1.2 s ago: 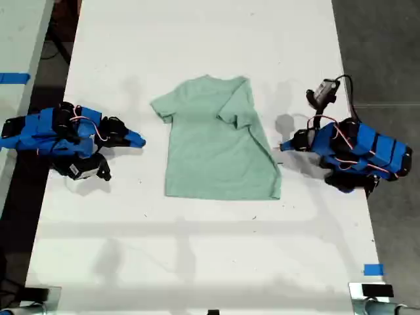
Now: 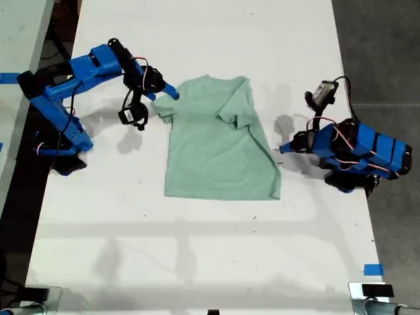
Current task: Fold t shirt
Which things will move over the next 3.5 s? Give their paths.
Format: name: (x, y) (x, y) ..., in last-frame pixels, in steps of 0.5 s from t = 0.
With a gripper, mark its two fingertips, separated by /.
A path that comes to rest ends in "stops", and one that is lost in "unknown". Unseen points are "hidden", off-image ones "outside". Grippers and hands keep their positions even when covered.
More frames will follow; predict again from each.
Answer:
robot's left gripper: (159, 95)/(174, 95) (152, 109)/(161, 108) (159, 94)/(159, 94) (203, 91)/(204, 91) (190, 91)/(205, 92) (141, 153)/(142, 153) (142, 149)/(142, 149) (142, 148)/(142, 148)

